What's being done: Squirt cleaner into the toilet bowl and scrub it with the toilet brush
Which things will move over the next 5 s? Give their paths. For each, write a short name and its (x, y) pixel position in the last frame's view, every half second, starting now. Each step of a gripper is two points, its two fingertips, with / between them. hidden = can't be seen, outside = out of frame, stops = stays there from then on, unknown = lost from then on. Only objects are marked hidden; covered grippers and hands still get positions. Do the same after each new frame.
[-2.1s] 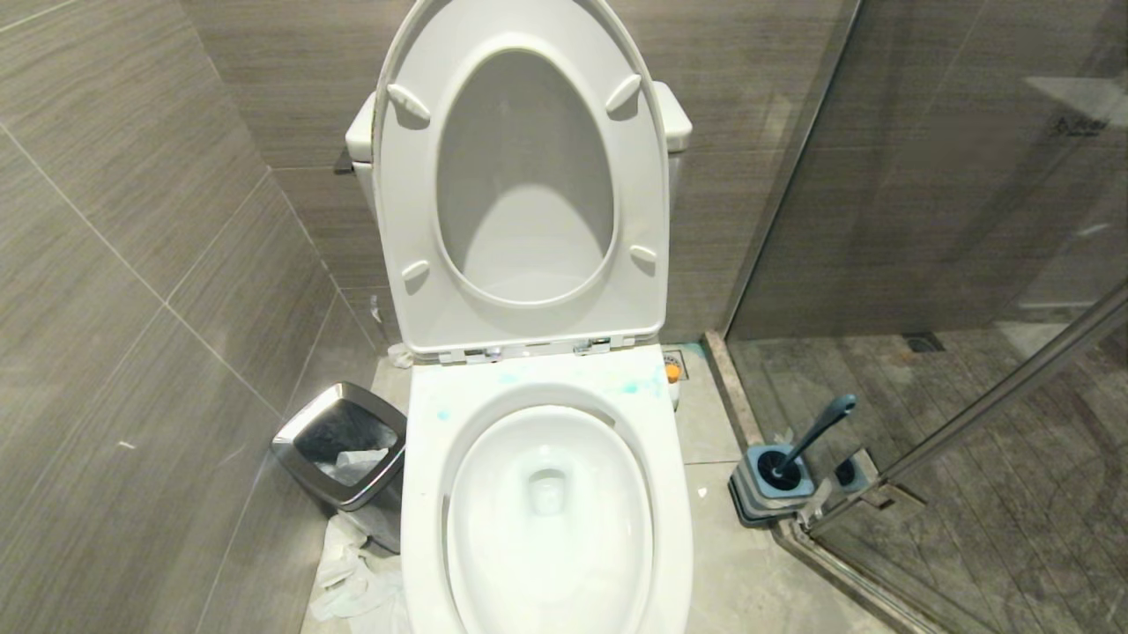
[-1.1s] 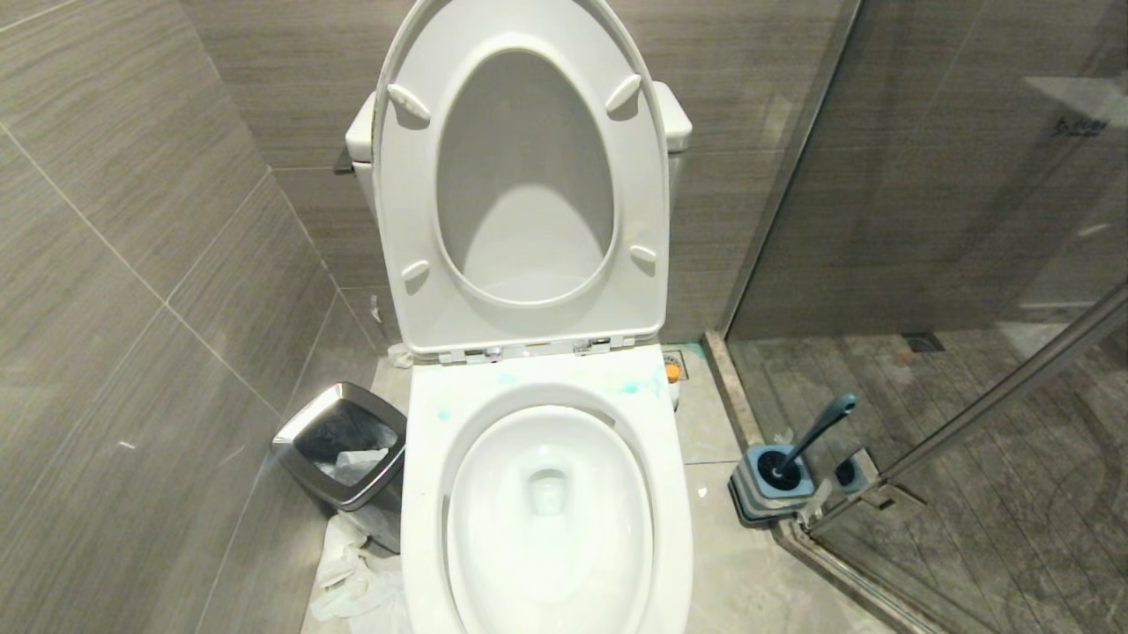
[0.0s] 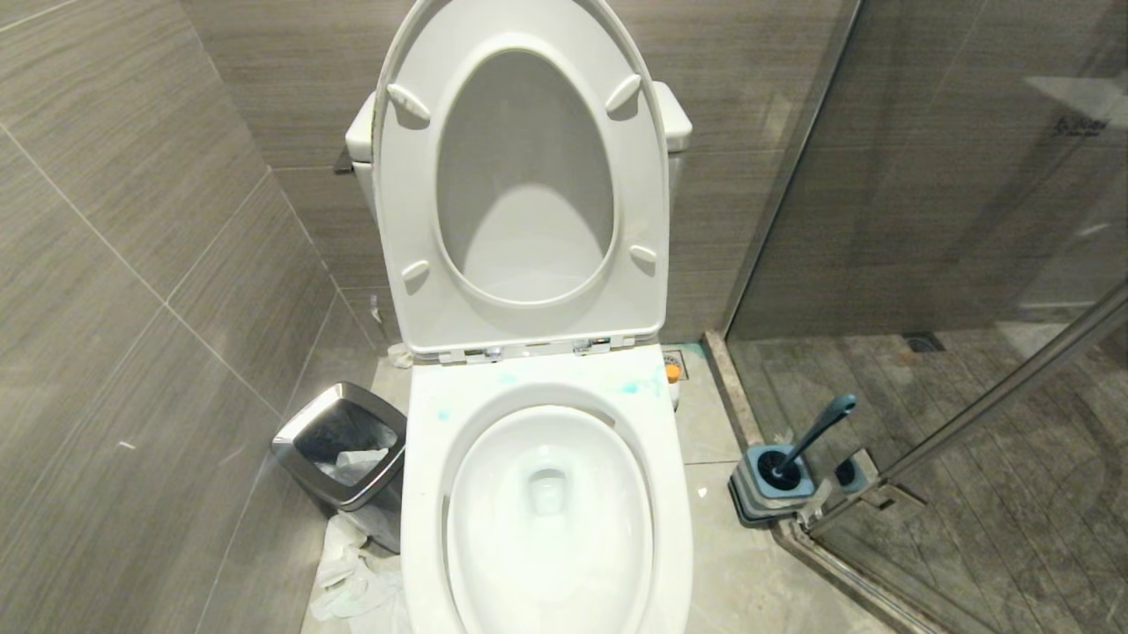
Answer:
white cleaner bottle with orange cap: (661, 394) (661, 394) (661, 394) (661, 393) (662, 391) (665, 377) (669, 350) (676, 325) (682, 310) stops

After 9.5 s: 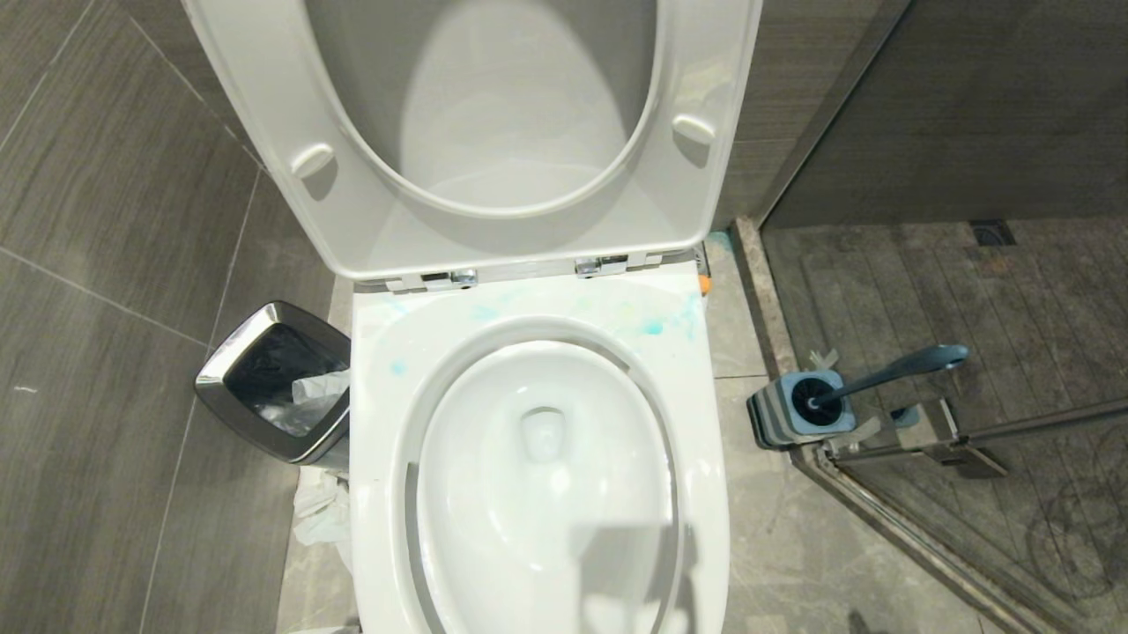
white cleaner bottle with orange cap: (682, 310) (682, 310) (682, 310) (682, 310) (685, 302) (693, 283) hidden hidden hidden hidden hidden

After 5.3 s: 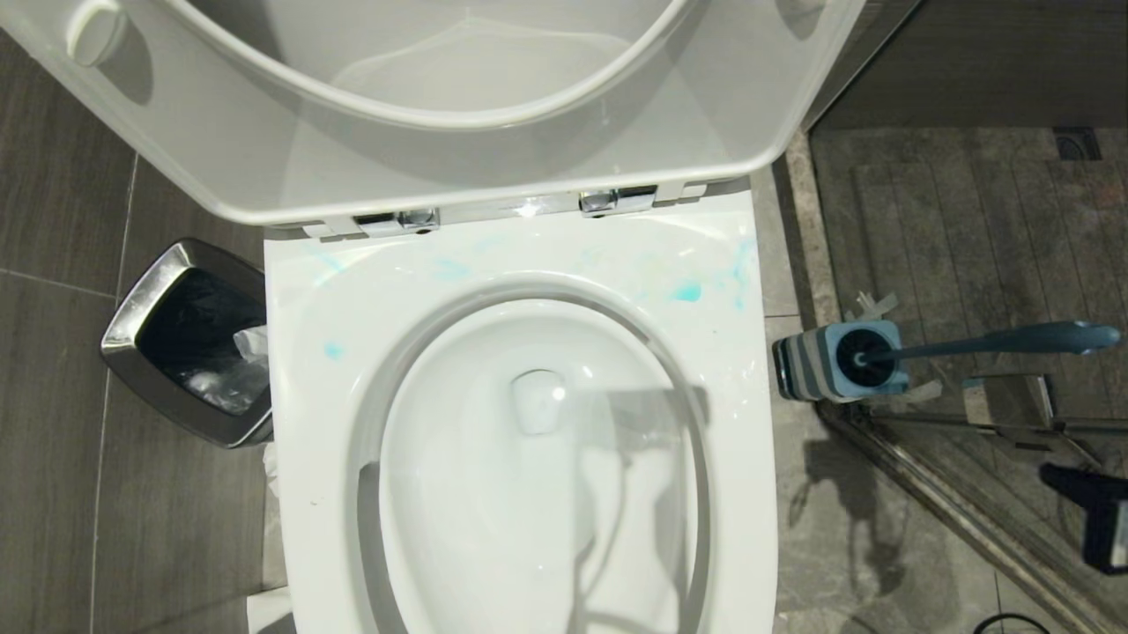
robot's right gripper: (1050, 475)/(1053, 474) (884, 372)/(886, 372) (835, 392)/(836, 392) (848, 461)/(850, 461) (835, 455)/(836, 455) (795, 410)/(796, 410) (768, 373)/(769, 373) (754, 355)/(767, 353) (721, 334)/(770, 324) (700, 305)/(761, 294) (679, 276)/(745, 267)

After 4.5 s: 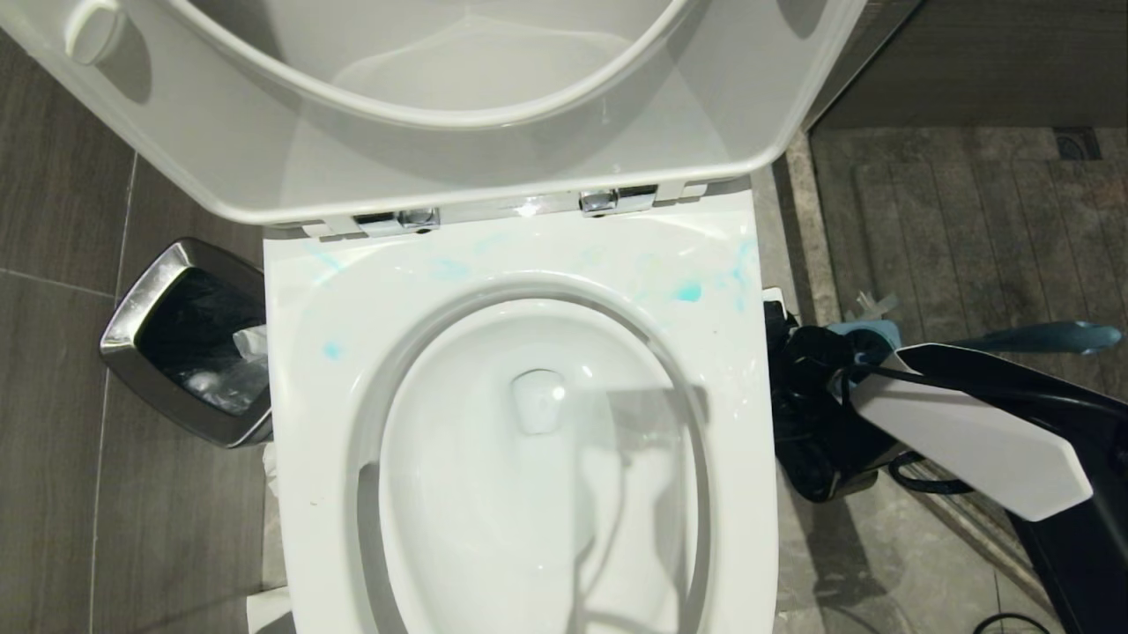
white cleaner bottle with orange cap: hidden hidden hidden hidden hidden hidden (730, 252) (736, 256) (742, 260) (745, 267) (744, 281)
robot's right gripper: (701, 307)/(762, 296) (680, 277)/(746, 268) (673, 267)/(741, 257) (680, 270)/(748, 259) (681, 266)/(750, 256) (688, 255)/(748, 247) (702, 253)/(735, 248) (711, 255)/(744, 252) (712, 273)/(741, 272) (715, 273)/(742, 272) (714, 294)/(742, 293)

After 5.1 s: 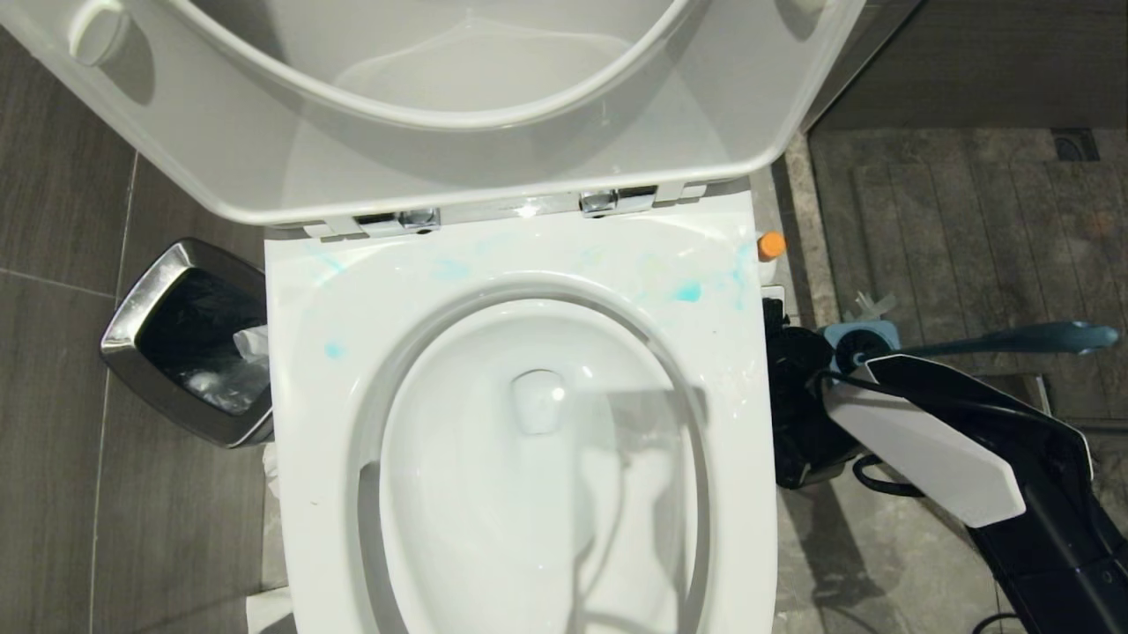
robot's right gripper: (713, 299)/(741, 298) (715, 314)/(742, 313) (716, 316)/(742, 315) (717, 314)/(743, 312) (706, 312)/(755, 310) (702, 297)/(763, 293) (696, 285)/(761, 276) (691, 274)/(759, 260) (693, 268)/(756, 254) (704, 263)/(738, 255) (706, 246)/(741, 237)

